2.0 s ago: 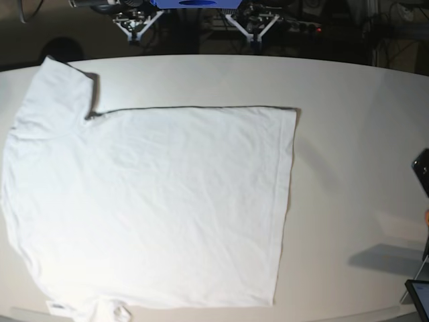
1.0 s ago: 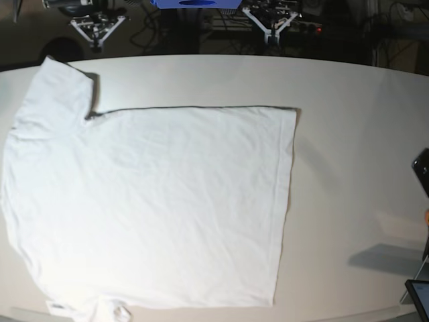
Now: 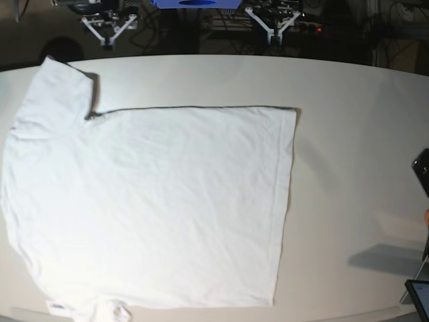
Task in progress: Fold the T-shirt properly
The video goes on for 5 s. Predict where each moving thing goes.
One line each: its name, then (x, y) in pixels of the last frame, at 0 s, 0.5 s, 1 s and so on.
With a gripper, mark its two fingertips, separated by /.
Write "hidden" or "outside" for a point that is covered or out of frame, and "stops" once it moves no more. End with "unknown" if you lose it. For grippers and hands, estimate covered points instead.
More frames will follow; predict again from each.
robot's left gripper: (273, 20)/(259, 19) (262, 19)/(262, 19) (268, 10)/(268, 10) (285, 2)/(285, 2) (296, 4)/(296, 4) (300, 19)/(300, 19) (312, 74)/(312, 74) (322, 99)/(322, 99) (309, 145)/(309, 145) (288, 142)/(288, 142) (291, 147)/(291, 147)
robot's right gripper: (128, 24)/(105, 25) (124, 23)/(121, 23) (121, 14)/(118, 14) outside (77, 2)/(75, 2) (55, 24)/(52, 24) (35, 75)/(32, 75) outside (22, 124)/(19, 125) (34, 133)/(31, 134) (9, 138)/(6, 139)

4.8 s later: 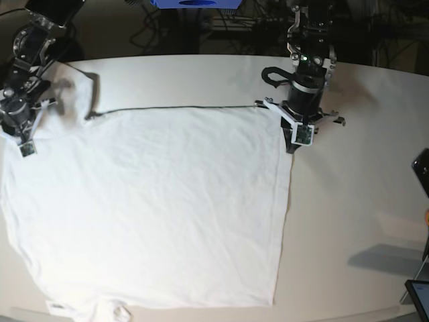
white T-shirt: (143, 200) (143, 200) (143, 200) (143, 200) (147, 188) (149, 184) stops
robot's left gripper: (288, 146)/(288, 146) (302, 137)/(302, 137) (264, 153)/(264, 153) (257, 138)/(257, 138) (263, 124)/(263, 124) (279, 126)/(279, 126) (284, 148)/(284, 148) (315, 127)/(307, 126) (324, 124)/(314, 124) stops
robot's right gripper: (27, 134)/(24, 135) (15, 137)/outside (24, 145)/(24, 145) (38, 131)/(37, 131) (41, 115)/(41, 116) (42, 106)/(42, 106) (20, 129)/(19, 129) (6, 115)/outside (28, 118)/(1, 116) (32, 109)/(10, 102) (33, 120)/(14, 112)

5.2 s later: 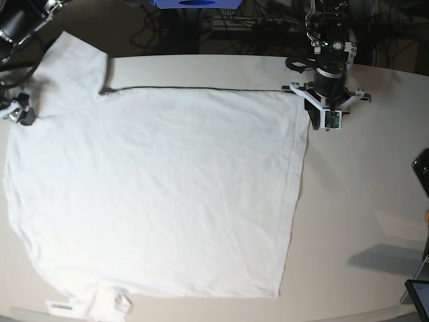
white T-shirt: (149, 183) (149, 183) (149, 183) (149, 183) (149, 183) (149, 183) (149, 182) (148, 185) (149, 194) (152, 204) (154, 214)
robot's left gripper: (323, 123)/(314, 122) (333, 113)/(315, 116) (322, 95)/(306, 98) (320, 101)/(305, 105) (294, 103)/(279, 106) (285, 106)/(283, 106) (286, 102)/(284, 102) (310, 112)/(308, 112) (312, 120)/(310, 121) (321, 151)/(319, 152) (322, 167)/(321, 168)
robot's right gripper: (35, 120)/(18, 114) (35, 117)/(32, 117) (37, 119)/(35, 119) (37, 119)/(35, 119) (38, 119)/(35, 119) (37, 119)/(35, 119) (33, 111)/(30, 111) (15, 125)/(13, 125) (9, 141)/(6, 141) (21, 166)/(18, 166) (34, 184)/(32, 184)

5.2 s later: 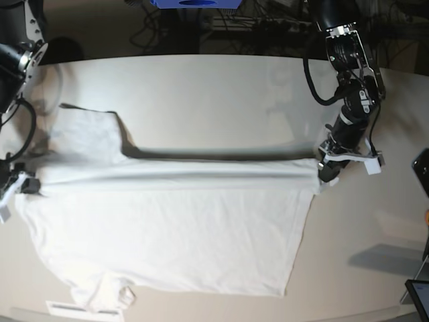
white T-shirt: (154, 217) (155, 219) (155, 219) (155, 219) (155, 219) (155, 219) (155, 219) (155, 220) (157, 223) (158, 225) (158, 226)
robot's left gripper: (322, 175)/(321, 176) (306, 197)/(305, 198) (304, 198)/(303, 199) (319, 199)/(309, 209) (345, 182)/(333, 191) (340, 157)/(325, 162) (339, 156)/(323, 162) (340, 153)/(324, 159) (338, 153)/(323, 159) (337, 138)/(321, 143) (335, 125)/(320, 130)
robot's right gripper: (38, 187)/(36, 187) (44, 190)/(42, 189) (56, 200)/(54, 200) (50, 211)/(31, 209) (21, 162)/outside (58, 131)/(37, 130) (68, 125)/(47, 125) (84, 130)/(75, 130) (75, 148)/(74, 148) (94, 204)/(93, 204) (103, 232)/(102, 233)

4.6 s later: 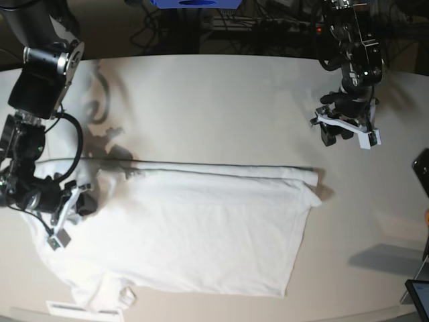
white T-shirt: (158, 226) (158, 226) (158, 226) (159, 227) (160, 228) (160, 228) (160, 228) (160, 228) (160, 228) (160, 227) (160, 215)
robot's left gripper: (337, 134)/(322, 139) (335, 125)/(319, 130) (329, 116)/(323, 118) (329, 116)/(323, 118) (333, 108)/(327, 110) (333, 110)/(327, 111) (334, 128)/(328, 129) (296, 173)/(295, 173) (291, 195)/(290, 195) (281, 182)/(281, 182) (293, 163)/(293, 163)
robot's right gripper: (96, 207)/(95, 207) (106, 236)/(104, 236) (113, 260)/(112, 260) (108, 267)/(106, 266) (105, 279)/(104, 279) (94, 271)/(75, 263) (99, 215)/(89, 219) (71, 183)/(70, 183) (69, 196)/(68, 196) (68, 192)/(68, 192) (64, 176)/(64, 176)

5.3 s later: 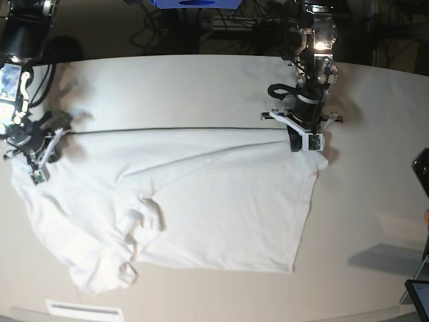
white T-shirt: (159, 201) (151, 184) (151, 184) (151, 184) (152, 178) (151, 169) (149, 163) (151, 158) stops
robot's left gripper: (293, 144)/(293, 144) (296, 118)/(296, 118) (296, 158)/(296, 158) (283, 140)/(283, 140) (297, 115)/(297, 115) (298, 92)/(298, 92) (298, 86)/(298, 86) (299, 86)/(299, 86) (303, 87)/(302, 87) (303, 86)/(303, 86) (294, 137)/(294, 137)
robot's right gripper: (57, 155)/(57, 155) (48, 124)/(47, 124) (47, 126)/(47, 126) (47, 126)/(46, 126) (45, 123)/(45, 123) (41, 111)/(41, 111) (40, 97)/(39, 97) (38, 89)/(38, 89) (32, 89)/(32, 89) (29, 97)/(29, 97) (19, 150)/(17, 150)

